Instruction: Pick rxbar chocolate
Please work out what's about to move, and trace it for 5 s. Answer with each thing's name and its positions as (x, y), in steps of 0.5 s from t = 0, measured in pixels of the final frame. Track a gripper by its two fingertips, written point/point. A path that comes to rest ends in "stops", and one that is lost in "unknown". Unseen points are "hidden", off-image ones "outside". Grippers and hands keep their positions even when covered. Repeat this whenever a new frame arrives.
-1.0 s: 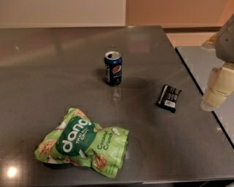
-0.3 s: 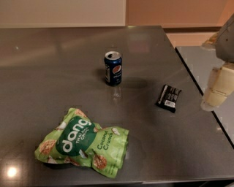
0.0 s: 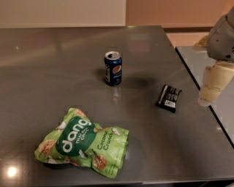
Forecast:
black RXBAR chocolate bar: (169, 98) (169, 98) (169, 98) (169, 98) (169, 98) (169, 98) (169, 98) (169, 98) (170, 98) (167, 92) (164, 86)
robot gripper: (193, 49)/(203, 104) (184, 51)/(201, 99) (173, 56)/(198, 98) (166, 64)/(198, 103) (161, 70)/(196, 107) (156, 75)/(193, 110) (155, 82)/(186, 110) (161, 90)/(176, 105) (165, 92)/(175, 103) (162, 85)/(173, 97) (159, 79)/(170, 91)

